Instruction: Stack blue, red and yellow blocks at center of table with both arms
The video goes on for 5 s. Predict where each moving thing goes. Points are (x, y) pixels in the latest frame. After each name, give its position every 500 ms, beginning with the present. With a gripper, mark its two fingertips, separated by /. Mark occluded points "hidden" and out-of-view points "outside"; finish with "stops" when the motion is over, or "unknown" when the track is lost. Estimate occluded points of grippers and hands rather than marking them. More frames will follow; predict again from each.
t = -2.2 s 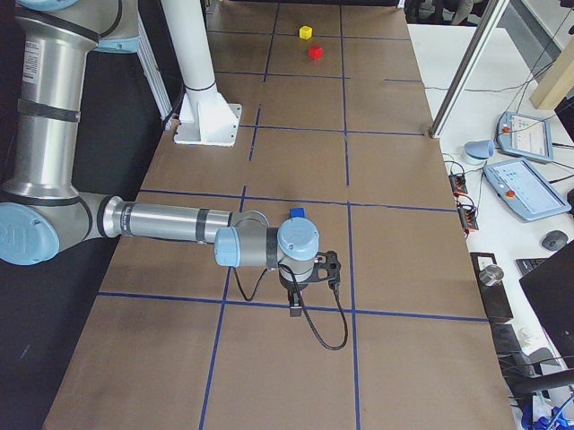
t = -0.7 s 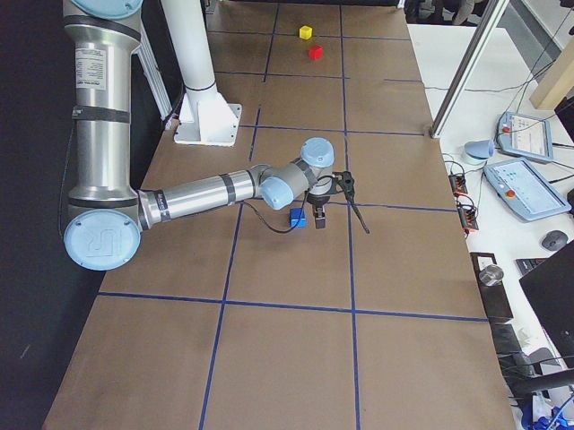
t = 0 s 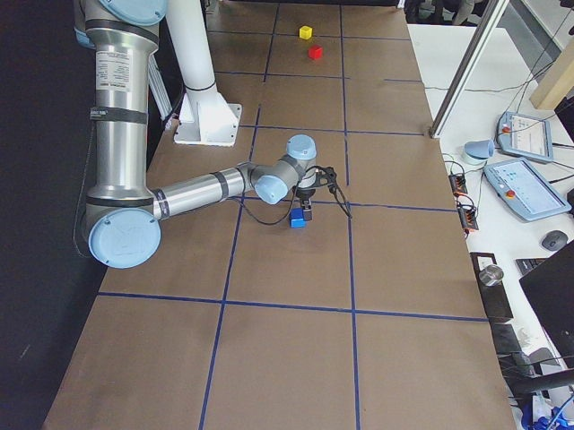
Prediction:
blue block: (298, 218) (298, 218) (298, 218) (301, 207) (313, 172) (324, 137) (322, 131) (319, 126) stops
robot's right gripper: (305, 198)/(308, 219) (299, 206)/(302, 226) (297, 213)/(300, 228) (300, 207)/(302, 219) (316, 170)/(319, 180) (325, 134)/(325, 143) (321, 119)/(322, 127) (319, 121)/(319, 128) (319, 119)/(319, 129) (339, 110)/(338, 125) (355, 139)/(358, 155)

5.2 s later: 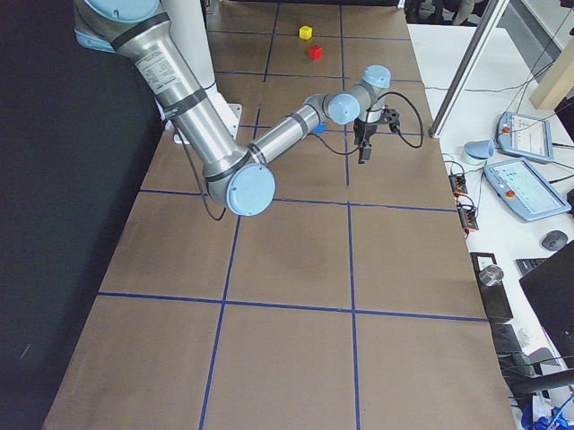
red block: (315, 52) (315, 52) (315, 52) (315, 52) (315, 52) (315, 52) (315, 52) (315, 52) (319, 53) (325, 54) (329, 61)
robot's left gripper: outside/(309, 3) outside/(316, 2) outside/(324, 2) (332, 8)/(323, 15) (326, 28)/(316, 33) (321, 42)/(312, 48) (320, 47)/(311, 53) (320, 53)/(311, 59) (319, 56)/(314, 60) (325, 57)/(321, 60) (333, 73)/(330, 77)
robot's right gripper: (357, 151)/(362, 169) (346, 188)/(355, 209) (318, 236)/(330, 262) (291, 269)/(298, 300) (287, 274)/(293, 306) stops

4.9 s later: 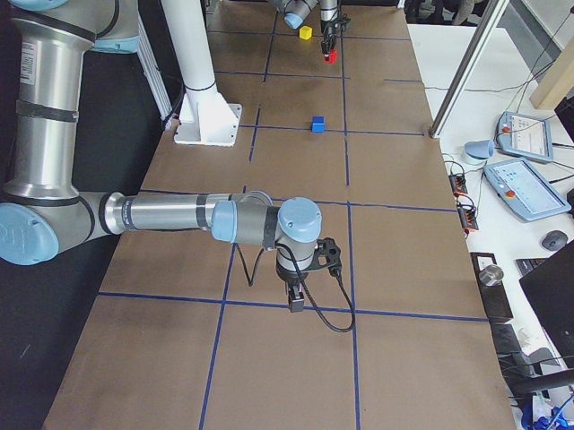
red block: (330, 56) (325, 77) (321, 98) (317, 113) stops
robot's left gripper: (334, 65)/(330, 69) (323, 95)/(322, 101) (319, 113)/(318, 120) (318, 115)/(317, 122) (318, 115)/(318, 123) (318, 115)/(318, 123) (318, 115)/(318, 123) (320, 111)/(320, 122) (328, 88)/(325, 98) (328, 47)/(321, 56) (316, 25)/(308, 32)

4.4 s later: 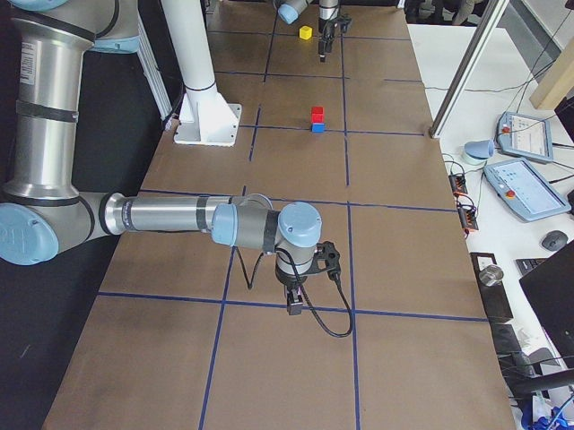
yellow block: (306, 32) (306, 32) (306, 32) (306, 32) (306, 32) (306, 32) (308, 32) (315, 32) (323, 32) (327, 41) (322, 70)
robot's left gripper: (330, 58)/(324, 67) (320, 27)/(312, 36) (310, 27)/(302, 34) (307, 29)/(299, 36) (310, 32)/(302, 38) (311, 33)/(304, 39) (310, 35)/(305, 40) (311, 37)/(307, 40) (323, 32)/(319, 36) (330, 52)/(329, 57) (323, 87)/(324, 94)

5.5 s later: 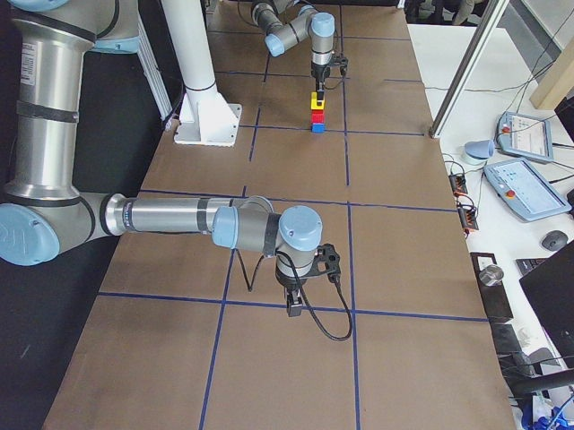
robot's left gripper: (319, 102)/(319, 109) (320, 104)/(320, 111) (320, 104)/(321, 112) (320, 104)/(321, 112) (321, 103)/(321, 112) (327, 92)/(328, 104) (332, 62)/(330, 73) (337, 29)/(331, 37) (332, 3)/(326, 10) outside/(316, 5) outside/(314, 3)

